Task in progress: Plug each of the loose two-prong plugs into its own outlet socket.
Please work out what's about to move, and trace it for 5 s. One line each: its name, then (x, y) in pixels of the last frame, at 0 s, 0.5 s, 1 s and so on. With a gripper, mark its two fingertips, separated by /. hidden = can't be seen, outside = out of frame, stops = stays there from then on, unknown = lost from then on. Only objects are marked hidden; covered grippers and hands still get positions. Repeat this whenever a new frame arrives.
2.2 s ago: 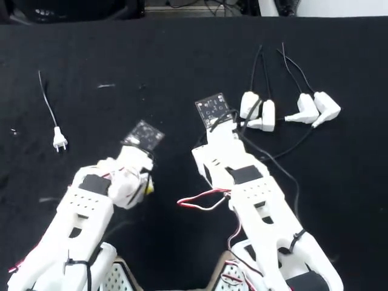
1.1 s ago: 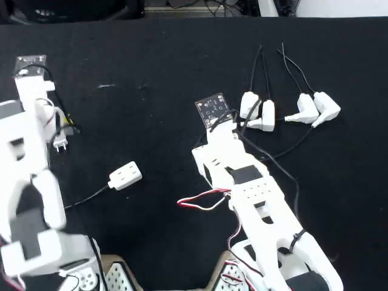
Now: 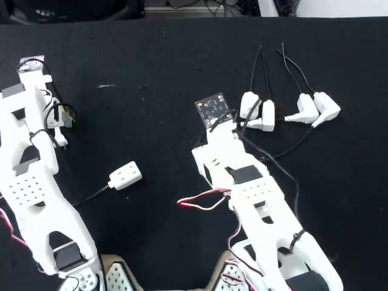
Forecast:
white two-prong plug with black cord: (59, 137) hidden hidden (145, 149) (172, 180) (167, 181) (167, 181) (167, 181) (167, 182) (163, 183) (160, 185)
left gripper: (72, 121)/(56, 124) (79, 123)/(73, 125) (120, 113)/(115, 118) (172, 127)/(163, 134) (207, 168)/(195, 175) (136, 152)/(121, 162) (109, 180)/(95, 192) (105, 185)/(93, 199) (96, 184)/(87, 198) stops
right gripper: (204, 145)/(198, 150) (205, 146)/(199, 150) (218, 149)/(211, 153) (267, 159)/(258, 162) (279, 168)/(271, 170) (242, 173)/(233, 179) (201, 173)/(192, 188) (179, 182)/(178, 200) (169, 173)/(167, 191) (165, 177)/(162, 191) (161, 180)/(156, 191)

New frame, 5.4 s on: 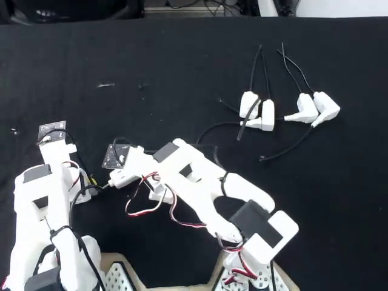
white two-prong plug with black cord: (158, 187) (152, 178) (147, 169) (143, 162) (138, 163) (136, 166) (137, 170) stops
left gripper: (96, 184)/(87, 198) (95, 181)/(86, 196) (95, 178)/(85, 193) (119, 155)/(112, 184) (135, 158)/(127, 184) (134, 161)/(125, 184) stops
right gripper: (157, 182)/(152, 192) (153, 174)/(148, 183) (150, 165)/(144, 175) (146, 160)/(140, 169) (142, 162)/(136, 172) (141, 165)/(134, 175) (143, 168)/(137, 179) (145, 169)/(139, 180) (144, 167)/(138, 178) (143, 165)/(136, 176) (144, 165)/(136, 175)

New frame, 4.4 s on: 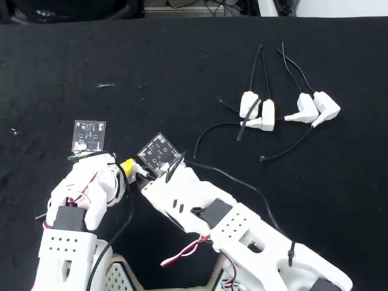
white two-prong plug with black cord: (140, 171) (140, 170) (140, 170) (141, 170) (152, 170) (151, 165) (148, 162) (144, 168) (144, 178) (157, 188) hidden
left gripper: (134, 161)/(125, 184) (135, 161)/(126, 184) (135, 162)/(127, 185) (136, 162)/(127, 185) (119, 164)/(112, 187) (108, 171)/(100, 190) (109, 169)/(101, 183) (110, 160)/(103, 174) (110, 157)/(101, 170) (111, 162)/(102, 176) (111, 162)/(102, 176)
right gripper: (142, 165)/(136, 176) (144, 165)/(136, 175) (144, 165)/(136, 174) (145, 164)/(136, 174) (156, 164)/(147, 174) (155, 160)/(147, 169) (151, 157)/(143, 165) (148, 164)/(141, 173) (148, 174)/(142, 185) (160, 184)/(155, 195) (160, 200)/(155, 211)

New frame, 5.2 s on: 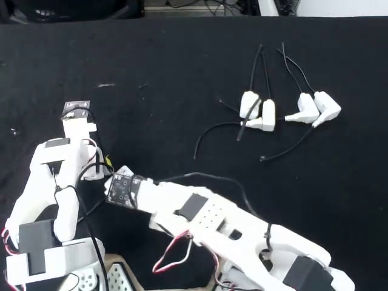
white two-prong plug with black cord: hidden hidden hidden (163, 191) (171, 179) hidden hidden (171, 164) (170, 198) (167, 201) (167, 202)
right gripper: (156, 209)/(152, 219) (159, 196)/(154, 206) (161, 184)/(156, 194) (166, 187)/(161, 196) (173, 175)/(167, 184) (168, 181)/(162, 190) (172, 170)/(166, 179) (175, 161)/(169, 170) (173, 195)/(167, 204) (168, 196)/(162, 206) (168, 198)/(162, 207)

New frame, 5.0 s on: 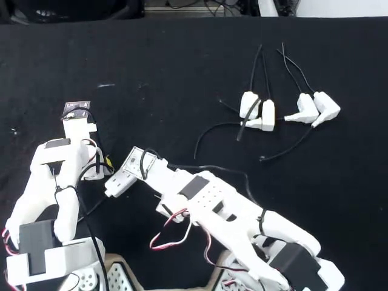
white two-prong plug with black cord: (167, 202) hidden (158, 207) (159, 206) (159, 207) (154, 193) (151, 175) (150, 167) stops
left gripper: (111, 162)/(102, 176) (111, 162)/(102, 176) (111, 162)/(102, 176) (111, 162)/(102, 176) (111, 162)/(102, 176) (110, 163)/(101, 177) (117, 154)/(107, 175) (130, 147)/(121, 181) (141, 155)/(131, 186) (142, 161)/(132, 186) (140, 160)/(130, 186)
right gripper: (168, 198)/(162, 207) (161, 212)/(156, 221) (161, 204)/(156, 213) (159, 202)/(154, 212) (159, 203)/(154, 213) (157, 190)/(151, 200) (155, 173)/(146, 183) (155, 165)/(145, 176) (155, 163)/(145, 174) stops

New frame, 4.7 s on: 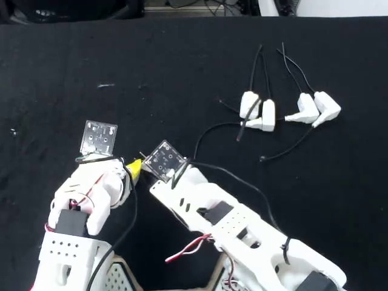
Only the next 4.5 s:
white two-prong plug with black cord: (149, 164) (150, 164) (149, 165) (146, 170) (144, 174) (144, 175) (144, 175) (144, 174) (146, 171) (145, 169)
left gripper: (141, 160)/(132, 186) (138, 160)/(129, 187) (137, 159)/(128, 186) (136, 156)/(128, 186) (135, 155)/(128, 185) (135, 157)/(128, 186) (136, 158)/(128, 186) (137, 158)/(129, 186) (139, 158)/(131, 185) (139, 161)/(132, 185)
right gripper: (155, 162)/(145, 173) (156, 161)/(146, 172) (155, 162)/(146, 173) (152, 167)/(143, 178) (150, 170)/(142, 182) (150, 170)/(142, 182) (150, 171)/(142, 183) (151, 170)/(142, 182) (152, 167)/(142, 179) (150, 165)/(142, 176)

